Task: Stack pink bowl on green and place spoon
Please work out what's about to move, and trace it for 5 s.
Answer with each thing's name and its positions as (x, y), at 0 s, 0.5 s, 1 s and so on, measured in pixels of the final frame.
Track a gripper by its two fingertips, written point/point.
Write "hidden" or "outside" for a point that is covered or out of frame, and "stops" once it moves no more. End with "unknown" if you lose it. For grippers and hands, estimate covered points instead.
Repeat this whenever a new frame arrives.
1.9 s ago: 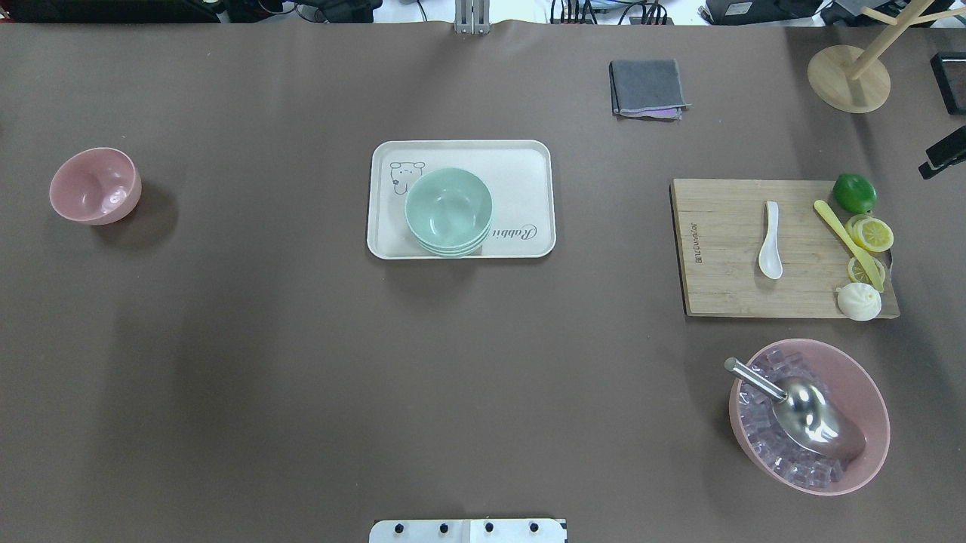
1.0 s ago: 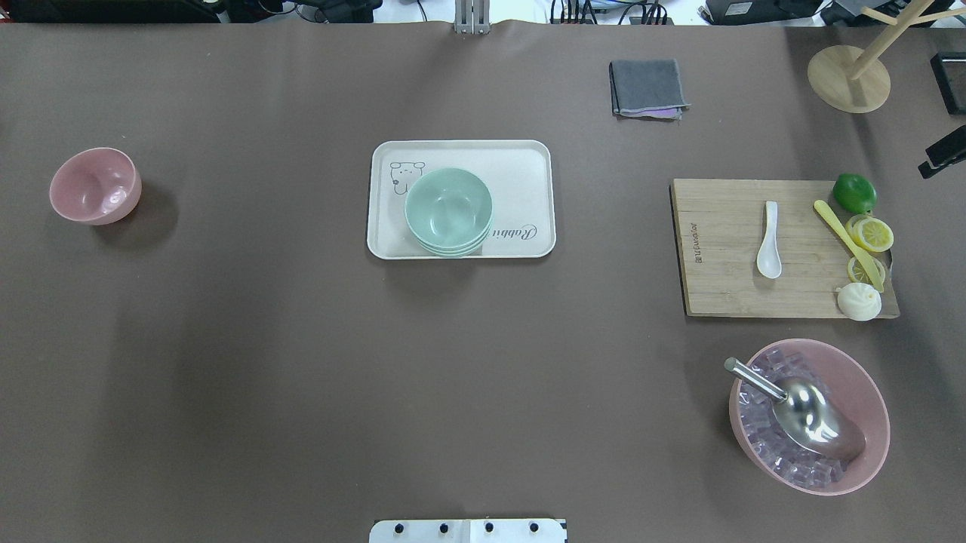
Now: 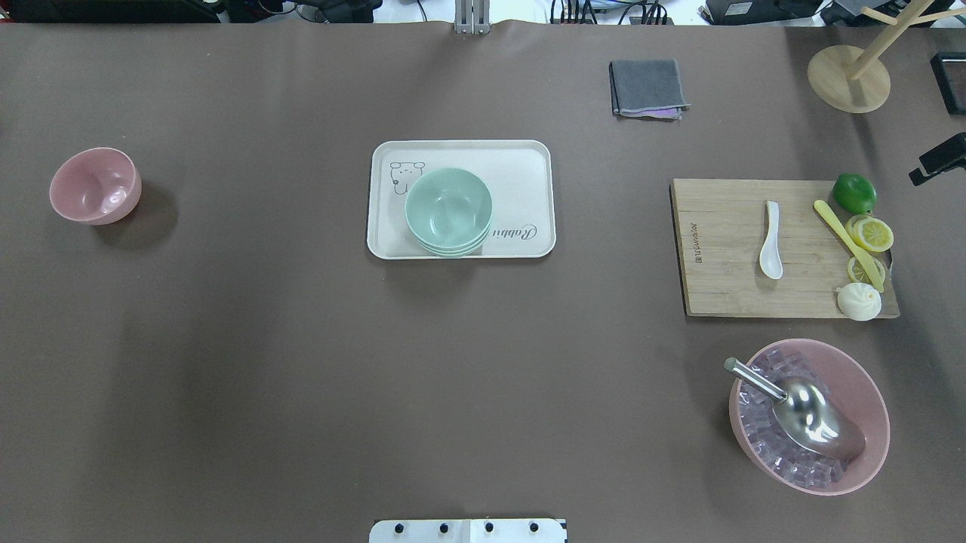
small pink bowl: (95, 186) (95, 186) (95, 186) (95, 186) (95, 186) (95, 186) (95, 186) (95, 186) (95, 186) (99, 184) (182, 139)
robot's left gripper: outside outside outside outside outside outside outside/(1, 168) (6, 177)/(57, 181) (26, 191)/(73, 196) (53, 195)/(74, 197) (117, 153)/(119, 153)
robot's right gripper: (915, 180)/(964, 170) (912, 179)/(963, 169) (907, 180)/(957, 170) (907, 183)/(958, 174) (918, 173)/outside (912, 166)/(964, 163) (853, 171)/(905, 170) (813, 180)/(863, 177) (792, 189)/(841, 183) (790, 188)/(839, 183) (783, 184)/(833, 182)

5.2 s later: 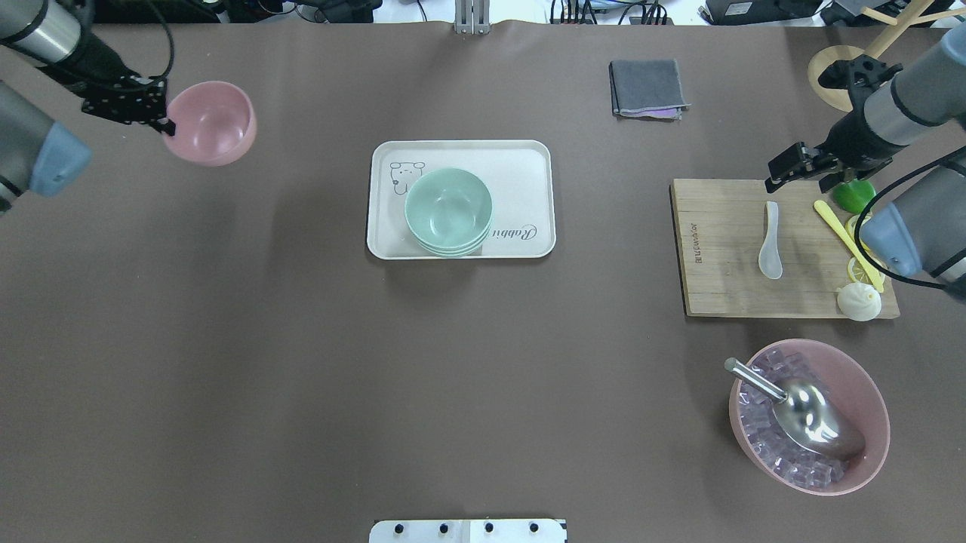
small pink bowl: (210, 124) (326, 126) (431, 130) (435, 153) (440, 175) (445, 189) (447, 204) stops
white ceramic spoon: (770, 243) (770, 243) (770, 243) (770, 243) (770, 243) (770, 243) (770, 243) (758, 235) (658, 192) (536, 191) (470, 191)
robot's left gripper: (169, 132)/(172, 131) (319, 111)/(322, 110) (387, 144)/(389, 144) (400, 164)/(402, 163) (395, 188)/(398, 187) (399, 196)/(402, 196) (397, 198)/(408, 196) (368, 196)/(425, 183) (259, 190)/(317, 181) (108, 194)/(164, 195) (85, 196)/(141, 198)
robot's right gripper: (769, 188)/(819, 188) (728, 214)/(775, 216) (736, 224)/(780, 227) (748, 231)/(791, 235) (750, 233)/(794, 237) (750, 235)/(794, 239) (755, 238)/(791, 241) (758, 230)/(762, 231) (649, 183)/(653, 184) (511, 178)/(515, 180) (470, 182)/(473, 184)

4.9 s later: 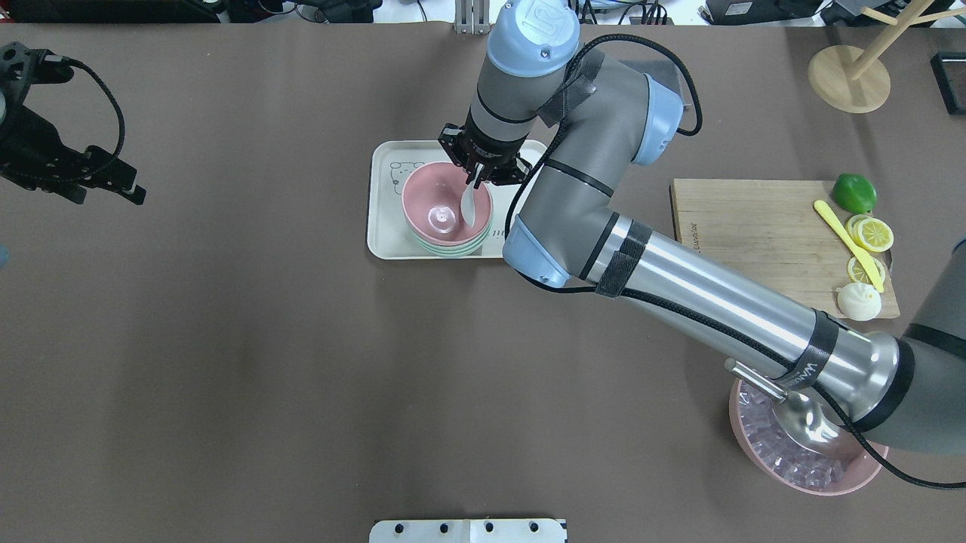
robot's left gripper: (86, 196)/(142, 198) (84, 196)/(140, 198) (67, 188)/(123, 190) outside/(37, 179) outside outside stops
robot's right gripper: (474, 181)/(478, 183) (450, 180)/(474, 193) (557, 150)/(609, 172) (769, 142)/(823, 145) (904, 164)/(958, 155) (936, 171)/outside (939, 171)/outside (936, 166)/outside stops

